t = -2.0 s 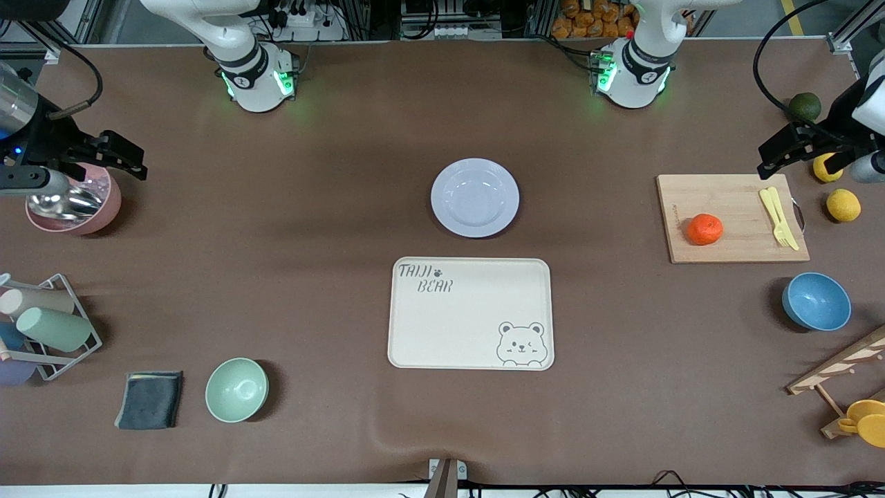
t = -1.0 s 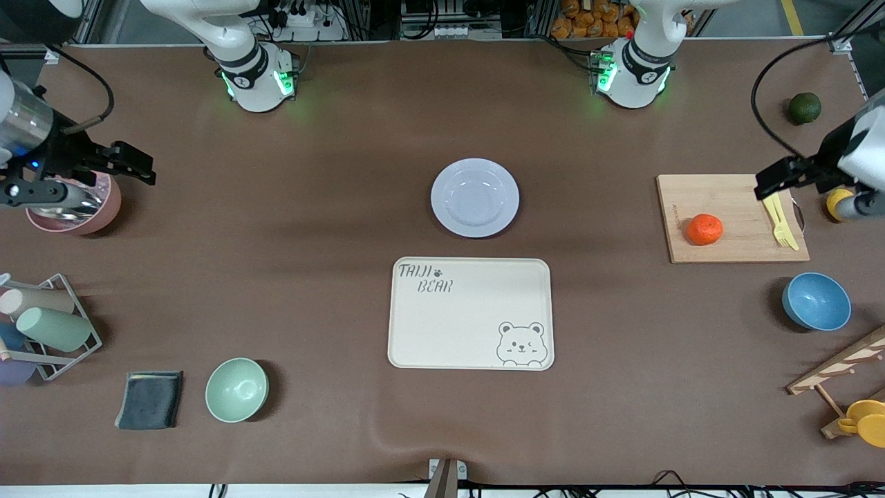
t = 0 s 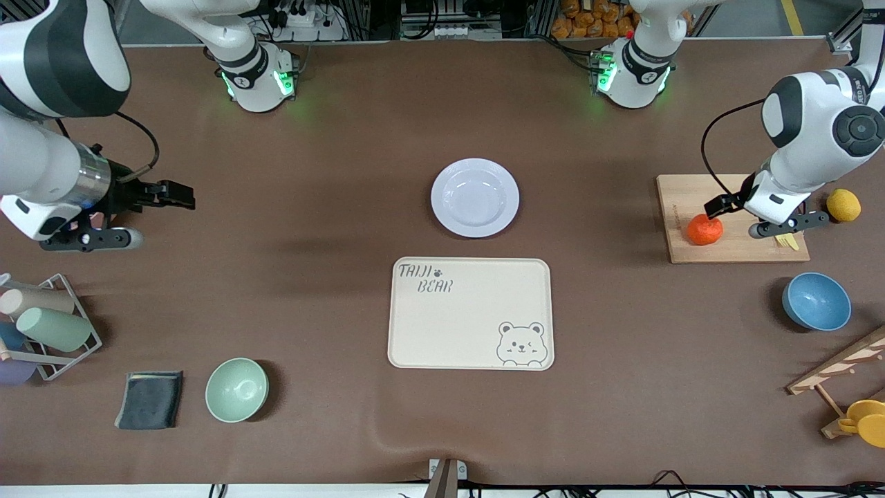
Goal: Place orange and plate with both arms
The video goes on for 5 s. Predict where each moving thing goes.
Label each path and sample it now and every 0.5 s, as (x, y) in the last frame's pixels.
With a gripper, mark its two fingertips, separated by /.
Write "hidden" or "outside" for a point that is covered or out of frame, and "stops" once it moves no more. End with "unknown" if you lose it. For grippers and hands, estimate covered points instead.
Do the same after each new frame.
orange: (705, 230) (705, 230) (705, 230) (700, 233) (610, 225) hidden hidden hidden (476, 202) stops
robot's left gripper: (710, 216)/(749, 208) (698, 223)/(735, 215) (689, 231)/(723, 224) (686, 234)/(712, 229) (601, 230)/(628, 225) (501, 197)/(527, 191) (469, 193)/(493, 184) (459, 208)/(488, 195) (486, 223)/(519, 204) (559, 252)/(599, 233) (636, 270)/(682, 254)
robot's right gripper: (143, 207)/(191, 204) (205, 221)/(247, 218) (251, 224)/(283, 227) (274, 224)/(300, 230) (295, 228)/(315, 236) (332, 230)/(349, 235) (354, 223)/(368, 226) (382, 220)/(397, 222) (394, 223)/(409, 222) (416, 212)/(429, 210) (428, 203)/(441, 202)

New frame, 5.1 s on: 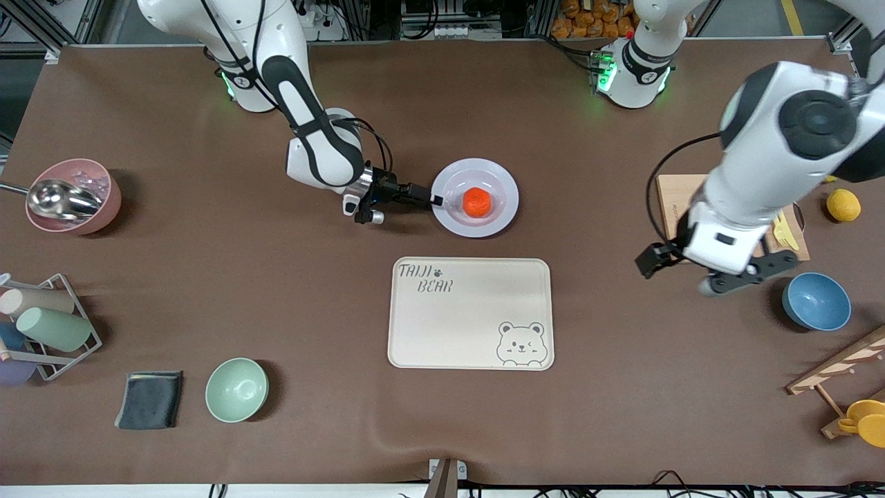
orange: (476, 202) (476, 202) (484, 205) (493, 209) (498, 213) (492, 231) (478, 271) (476, 301) (478, 320) stops
pale lavender plate: (474, 198) (475, 198) (480, 198) (486, 198) (491, 201) (487, 219) (474, 258) (473, 288) (475, 307) stops
robot's left gripper: (650, 273)/(696, 258) (693, 264)/(744, 251) (718, 253)/(772, 245) (752, 239)/(810, 234) (752, 238)/(810, 232) (748, 238)/(806, 232) (748, 238)/(805, 232) (743, 243)/(799, 237) stops
robot's right gripper: (429, 203)/(442, 201) (439, 201)/(450, 200) (446, 201)/(449, 200) (452, 200)/(453, 200) (462, 196)/(463, 195) (450, 215)/(451, 215) (438, 253)/(439, 252) (439, 285)/(440, 285) (443, 299)/(444, 299) (441, 300)/(444, 301) (433, 301)/(438, 303)

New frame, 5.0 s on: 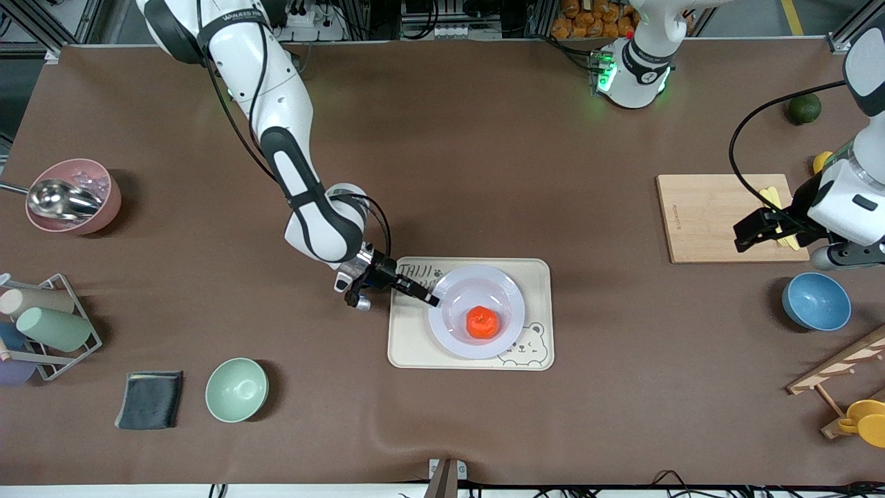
robot's right gripper: (433, 301)/(438, 303) (430, 299)/(436, 303) (418, 297)/(428, 303) (379, 289)/(395, 301) (335, 277)/(357, 292) (316, 273)/(337, 289) (280, 268)/(301, 284) (215, 255)/(238, 266) (177, 233)/(207, 239) (131, 203)/(175, 204) (91, 190)/(144, 191)

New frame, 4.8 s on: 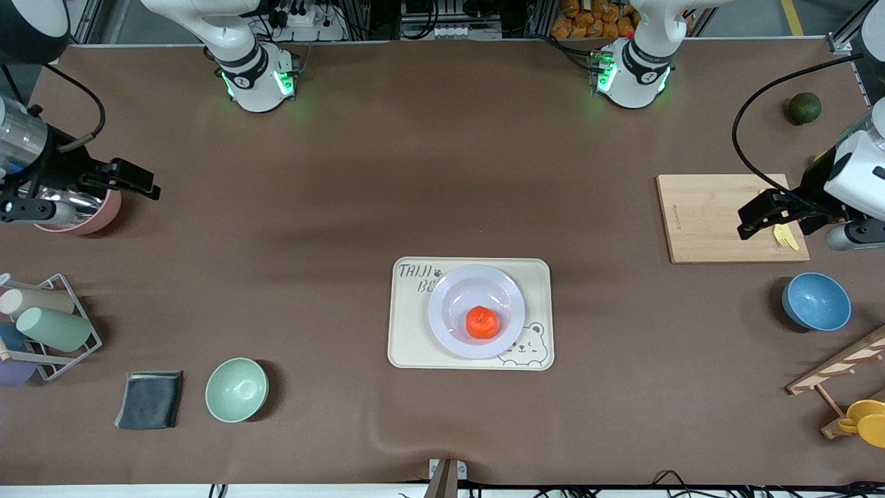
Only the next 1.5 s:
robot's right gripper: (107, 194)/(156, 194) (84, 188)/(139, 188) (82, 182)/(137, 183) (80, 181)/(136, 182)

